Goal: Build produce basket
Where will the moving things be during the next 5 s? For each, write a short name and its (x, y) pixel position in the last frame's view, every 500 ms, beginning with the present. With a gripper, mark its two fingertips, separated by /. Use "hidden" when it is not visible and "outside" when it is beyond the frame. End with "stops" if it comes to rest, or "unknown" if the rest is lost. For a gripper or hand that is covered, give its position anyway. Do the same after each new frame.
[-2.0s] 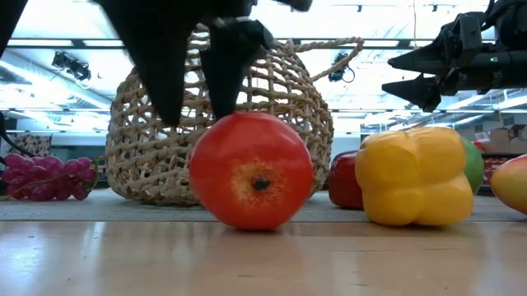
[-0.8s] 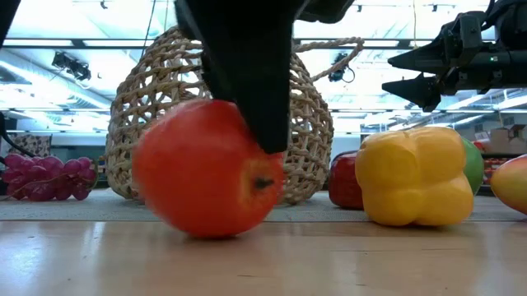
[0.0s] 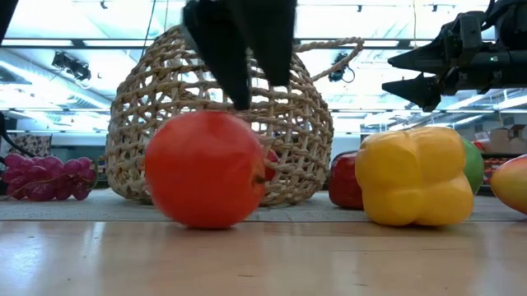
red pomegranate: (206, 169) (208, 170) (210, 170) (211, 170) (211, 170) (211, 170) (211, 170) (211, 170) (214, 170) (216, 170) (219, 163)
robot's left gripper: (243, 106)/(280, 84) (275, 80)/(302, 61) (246, 81)/(298, 53) (207, 77)/(296, 38) (202, 95)/(293, 71) (179, 111)/(267, 100) (181, 125)/(271, 117) (183, 142)/(274, 139) (185, 165)/(274, 168) (192, 181)/(272, 189) (193, 179)/(270, 188)

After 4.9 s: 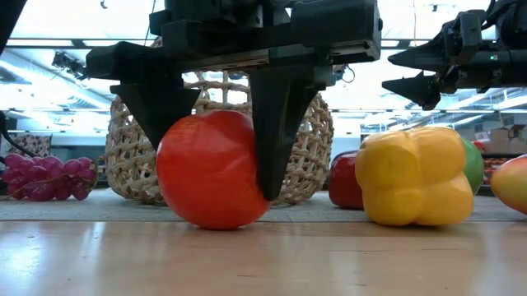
red pomegranate: (217, 169) (267, 91) (329, 0) hidden hidden hidden hidden (258, 12) (245, 28) (250, 17) (254, 8)
robot's left gripper: (193, 181)/(271, 189) (261, 108)/(338, 88) outside outside outside outside outside (263, 20)/(262, 16) (250, 40)/(253, 23) (255, 31)/(255, 9) outside/(253, 20)

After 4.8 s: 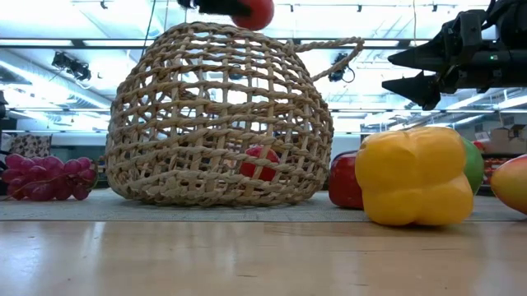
red pomegranate: (253, 10) (255, 6) (258, 2) (259, 2) (260, 2) hidden hidden hidden hidden hidden hidden
robot's left gripper: (264, 11)/(252, 14) outside/(257, 20) outside/(258, 20) outside/(261, 8) (271, 4)/outside outside outside outside outside outside outside

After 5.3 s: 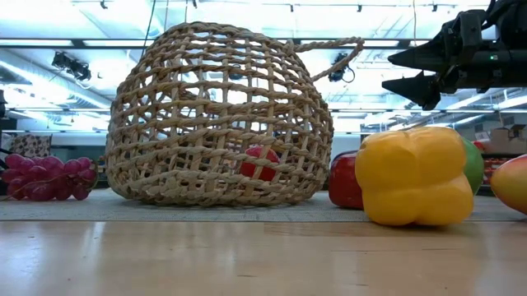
red pomegranate: hidden (266, 0) (257, 35) (244, 77) (234, 108) (227, 133) (222, 151) (221, 164) (216, 169) stops
red apple: (259, 165) (259, 165) (259, 165) (259, 165) (260, 166) (261, 166) (261, 167) (263, 165) (278, 166) (285, 167) (286, 167)
robot's left gripper: outside outside (269, 54)/(270, 58) (265, 90)/(244, 100) (242, 120)/(214, 123) (232, 149)/(201, 154) (240, 151)/(211, 158) (241, 129)/(214, 143) (249, 53)/(241, 71) outside outside

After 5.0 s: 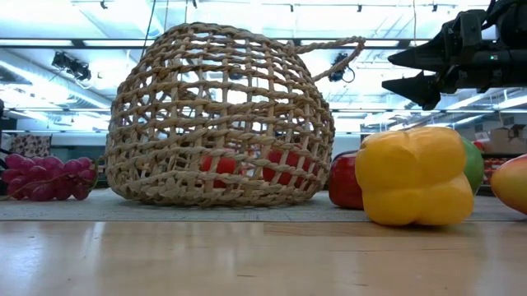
robot's left gripper: outside outside (150, 18)/outside (146, 31)/outside (148, 89)/(130, 60) stops
robot's right gripper: (387, 61)/(381, 85) (387, 61)/(381, 85) (387, 61)/(381, 85) (387, 61)/(381, 85) (387, 61)/(381, 85) (387, 61)/(381, 85) (387, 61)/(381, 85) (388, 59)/(381, 85) (391, 94)/(382, 106) (395, 46)/(374, 87) (445, 29)/(402, 82)

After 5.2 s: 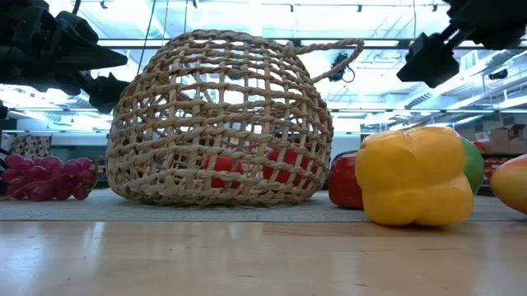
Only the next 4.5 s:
yellow bell pepper: (414, 177) (414, 177) (414, 177) (414, 177) (413, 177) (397, 148) (363, 41) hidden hidden hidden
robot's right gripper: (453, 28)/(399, 78) (515, 20)/(393, 74) (494, 89)/(367, 101) (497, 120)/(355, 120) (476, 195)/(356, 175) (451, 208)/(367, 192) (376, 32)/(305, 45) outside outside outside

